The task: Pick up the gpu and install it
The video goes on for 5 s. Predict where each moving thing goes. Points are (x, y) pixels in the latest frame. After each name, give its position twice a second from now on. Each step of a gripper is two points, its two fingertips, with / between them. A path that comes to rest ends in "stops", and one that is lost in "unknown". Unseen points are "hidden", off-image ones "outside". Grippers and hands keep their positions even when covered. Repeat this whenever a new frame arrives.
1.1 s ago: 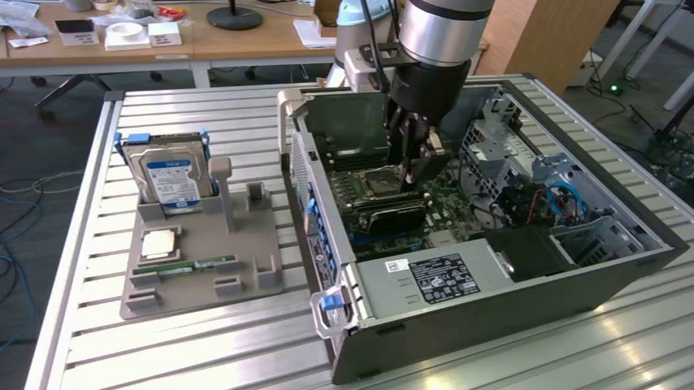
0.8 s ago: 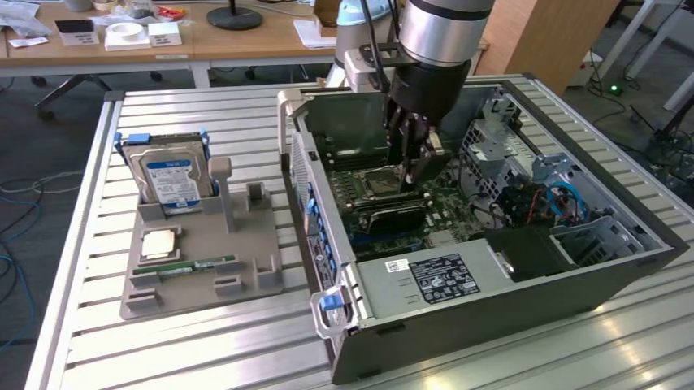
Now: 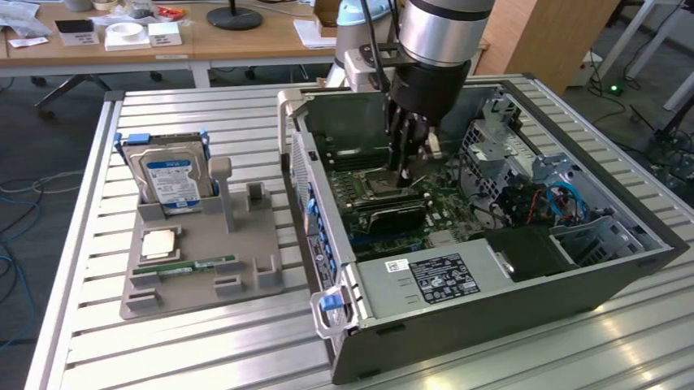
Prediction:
gripper: (391, 169)/(399, 187) (393, 174)/(397, 183) (395, 178)/(395, 179) (394, 178)/(395, 179) (394, 179)/(394, 180) (393, 184)/(393, 184) (391, 188)/(391, 189) stops

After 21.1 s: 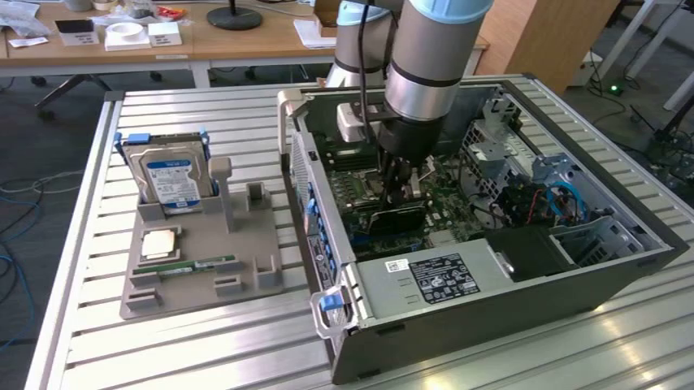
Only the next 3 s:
gripper: (384, 206)/(385, 206) (386, 202)/(386, 202) (388, 196)/(388, 196) (390, 189)/(390, 189) (391, 183)/(392, 184) stops

